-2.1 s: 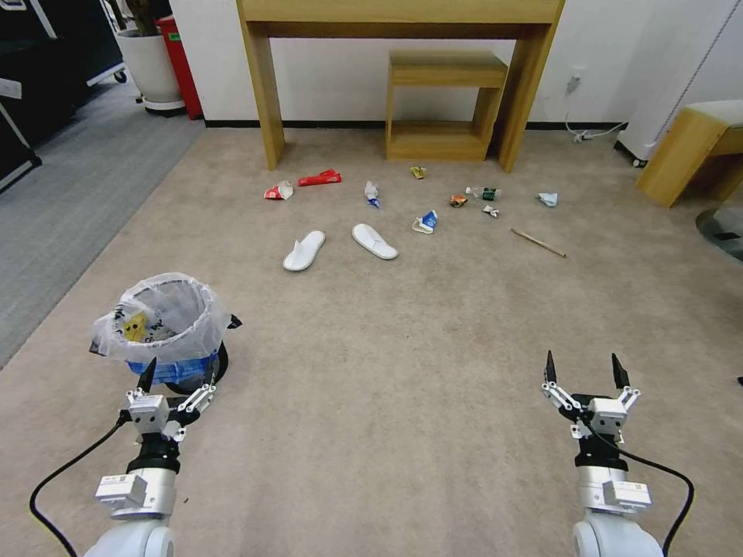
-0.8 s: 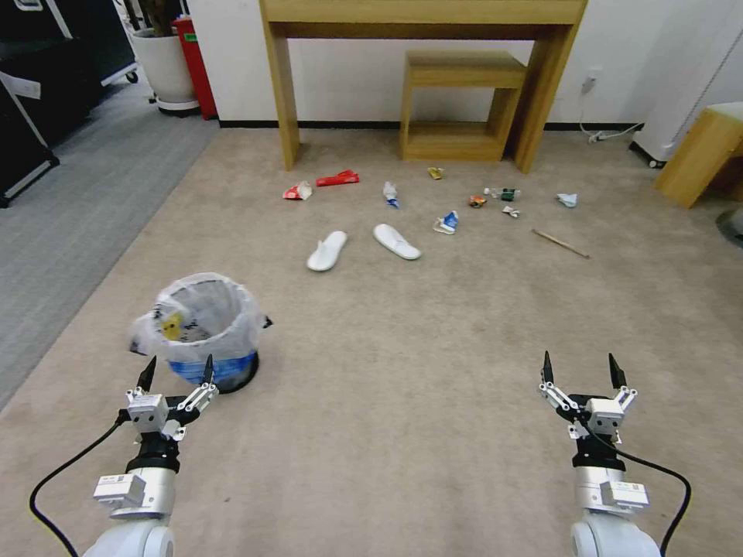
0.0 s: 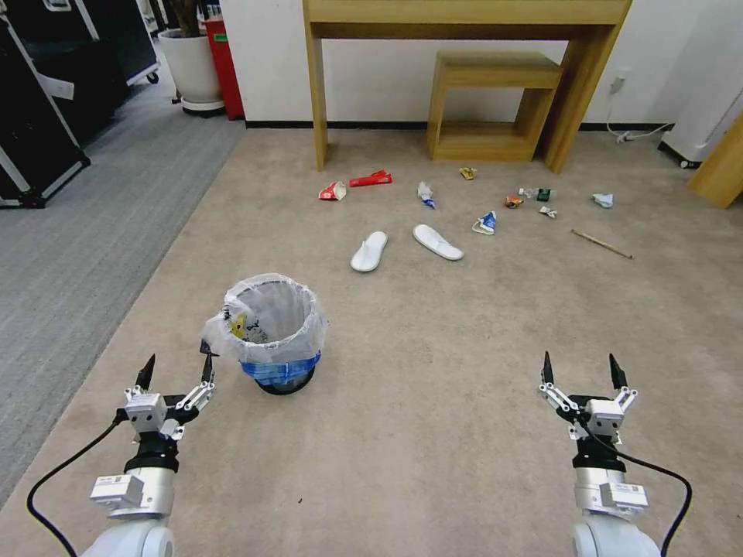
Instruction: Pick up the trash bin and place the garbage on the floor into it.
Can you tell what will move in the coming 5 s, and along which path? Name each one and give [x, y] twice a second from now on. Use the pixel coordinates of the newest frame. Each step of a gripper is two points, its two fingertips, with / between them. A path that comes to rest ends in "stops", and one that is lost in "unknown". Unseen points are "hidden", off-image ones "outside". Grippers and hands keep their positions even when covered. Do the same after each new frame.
trash bin with plastic liner: [271, 332] [286, 332] [282, 357] [279, 383] [257, 483] [255, 497] stops
white slipper: [369, 252] [380, 252] [381, 265] [382, 277] [384, 321] [384, 328] stops
robot's left gripper: [158, 361]/[212, 357] [158, 361]/[212, 357] [160, 361]/[214, 357] [163, 361]/[216, 358] [164, 361]/[218, 357] [164, 361]/[217, 357] [160, 365]/[214, 361] [128, 378]/[185, 369] [119, 402]/[179, 388] [153, 460]/[213, 440] [156, 479]/[217, 466]
robot's right gripper: [612, 357]/[547, 354] [612, 355]/[547, 352] [608, 354]/[543, 352] [606, 354]/[542, 352] [603, 354]/[539, 352] [607, 354]/[542, 352] [604, 359]/[541, 357] [605, 365]/[542, 363] [607, 370]/[545, 368] stops

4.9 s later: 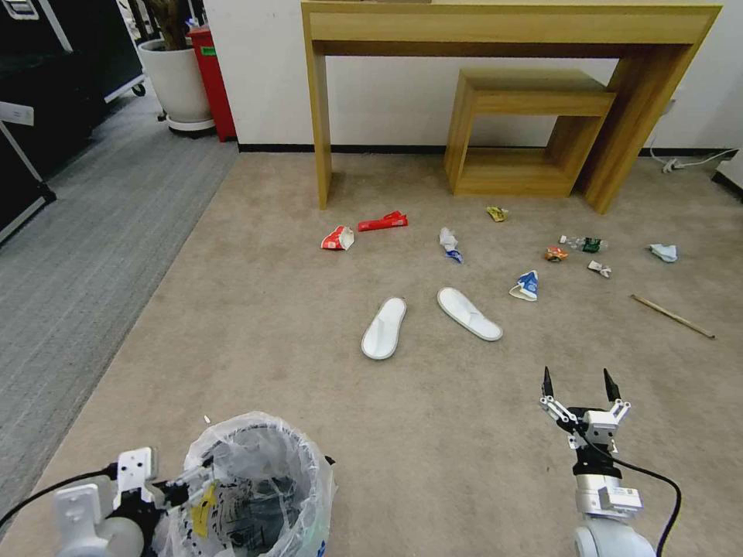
trash bin with plastic liner: [255, 497] [255, 497] [255, 497] [255, 498] [250, 502] [260, 508] [270, 513] [272, 514] [273, 513] [270, 497] [271, 479]
robot's left gripper: [155, 477]/[216, 463] [150, 499]/[211, 487] [161, 502]/[220, 492] [174, 507]/[228, 499] [173, 519]/[226, 510] [185, 525]/[230, 517] [204, 527]/[225, 523] [210, 525]/[214, 524] [208, 522]/[212, 522] [212, 513]/[213, 513] [208, 483]/[208, 483]
robot's right gripper: [606, 372]/[547, 370] [610, 374]/[550, 371] [613, 375]/[553, 372] [615, 376]/[553, 373] [620, 378]/[558, 374] [621, 379]/[558, 375] [625, 377]/[561, 372] [627, 375]/[563, 369] [628, 373]/[564, 368] [625, 380]/[562, 373] [617, 382]/[555, 376]

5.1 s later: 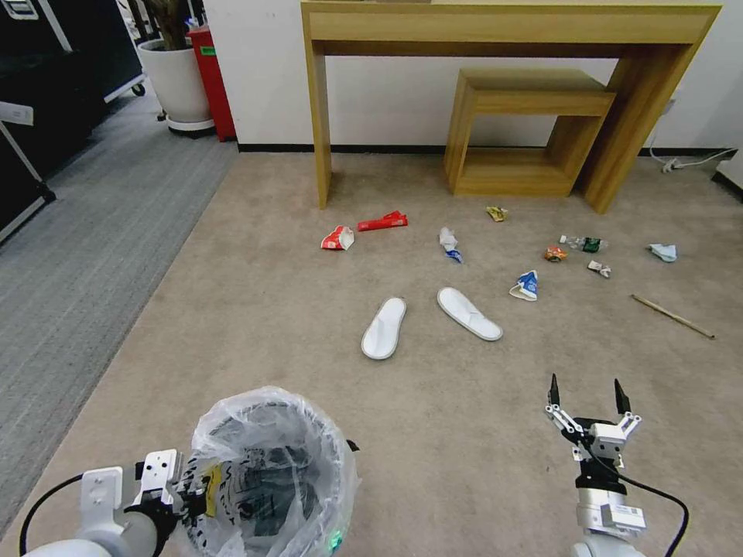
trash bin with plastic liner: [272, 476] [250, 443] [221, 406] [232, 417] [238, 424] [238, 429] [237, 434] [232, 428] stops
white slipper: [384, 328] [384, 328] [384, 328] [384, 328] [384, 328] [383, 338] [382, 349] [383, 404] [383, 404] [383, 408] [383, 413]
robot's left gripper: [208, 483]/[208, 483] [192, 439]/[192, 439] [166, 409]/[166, 409] [179, 423]/[179, 423] [187, 427]/[188, 427] [179, 436]/[180, 436] [182, 441]/[182, 440] [180, 443]/[180, 443] stops
robot's right gripper: [617, 382]/[554, 377] [612, 385]/[550, 379] [609, 390]/[547, 383] [603, 391]/[541, 384] [607, 385]/[546, 378] [596, 381]/[535, 378] [591, 379]/[531, 377] [588, 380]/[529, 378] [589, 383]/[529, 382] [582, 383]/[523, 383] [580, 383]/[521, 382]

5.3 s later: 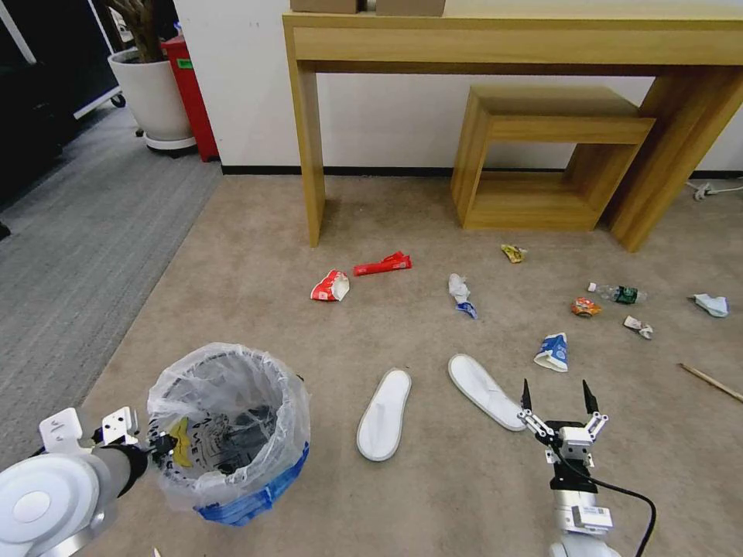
trash bin with plastic liner: [229, 432] [228, 427] [231, 429] [232, 425] [228, 422] [217, 424] [210, 428] [210, 432] stops
white slipper: [383, 415] [383, 415] [383, 423] [384, 434] stops
robot's left gripper: [175, 443]/[176, 443] [176, 442]/[176, 442] [178, 442]/[178, 441] [179, 439]/[179, 439] [178, 436]/[178, 436] [166, 441]/[166, 441] [157, 445]/[157, 445] [157, 447]/[157, 447] [158, 450]/[159, 450] [160, 451]/[160, 451] [159, 456]/[159, 456]
robot's right gripper: [585, 383]/[527, 382] [578, 380]/[520, 380] [576, 379]/[518, 380] [573, 371]/[516, 372] [550, 327]/[499, 334] [498, 332]/[457, 329] [421, 400]/[381, 396] [398, 432]/[358, 425] [399, 434]/[360, 426] [407, 433]/[368, 425] [401, 409]/[363, 412]

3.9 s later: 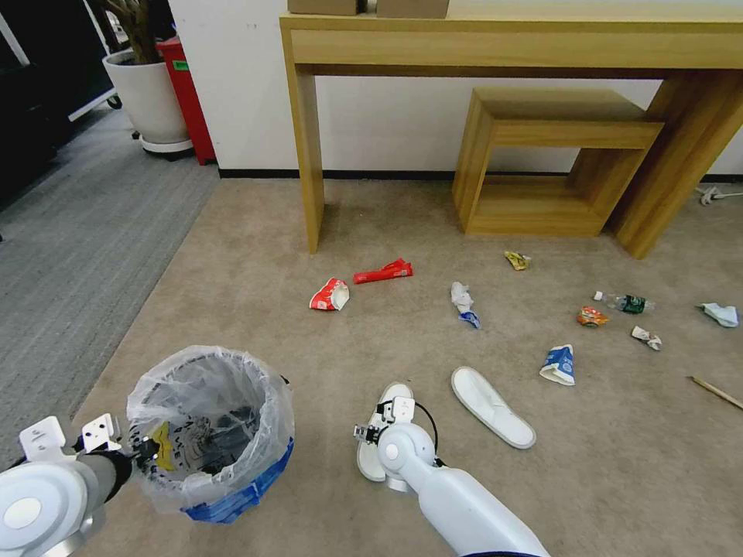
white slipper: [384, 434] [384, 434] [384, 434] [384, 434] [384, 434] [383, 433] [379, 416] [367, 372] [356, 329] [276, 324] [208, 330]
robot's left gripper: [158, 449]/[158, 449] [159, 451]/[159, 451] [159, 455]/[160, 455] [156, 455]/[156, 455] [157, 456]/[157, 456] [159, 459]/[159, 459] [160, 452]/[160, 452] [162, 454]/[162, 454] [161, 457]/[161, 457] [167, 462]/[167, 462] [168, 463]/[169, 463]
robot's right gripper: [399, 435]/[360, 427] [405, 433]/[366, 426] [402, 410]/[363, 412] [402, 418]/[364, 423] [403, 431]/[365, 435] [391, 438]/[367, 441] [384, 438]/[379, 438] [382, 430]/[382, 430] [361, 348]/[360, 348] [261, 309]/[261, 309] [207, 353]/[207, 353]

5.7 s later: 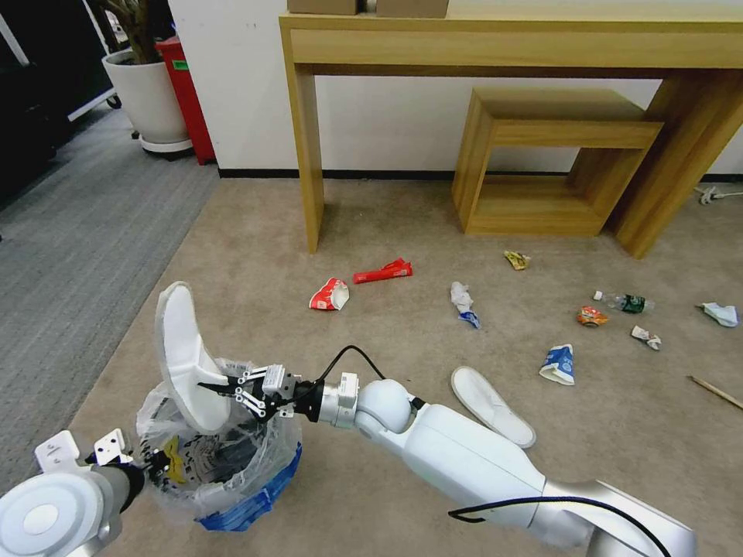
trash bin with plastic liner: [219, 443] [228, 439] [227, 439] [227, 440] [232, 442] [246, 437] [252, 432] [252, 434] [250, 438] stops
white slipper: [192, 361] [181, 367] [199, 399] [218, 430] [232, 443] [246, 440] [251, 433] [251, 435] [249, 439] stops
robot's left gripper: [169, 463]/[169, 463] [178, 459]/[179, 459] [176, 460]/[177, 460] [176, 459]/[176, 459] [180, 459]/[180, 459] [198, 452]/[198, 451] [202, 446]/[202, 446] [200, 447]/[200, 446] [197, 451]/[198, 451] [198, 455]/[199, 455] [199, 459]/[199, 459]
robot's right gripper: [202, 384]/[202, 385] [193, 389]/[192, 390] [198, 373]/[193, 383] [217, 340]/[195, 378] [355, 238]/[317, 264] [478, 287]/[446, 313] [513, 308]/[484, 336] [498, 321]/[472, 350] [515, 342]/[486, 364] [510, 371]/[481, 390] [498, 383]/[469, 401]

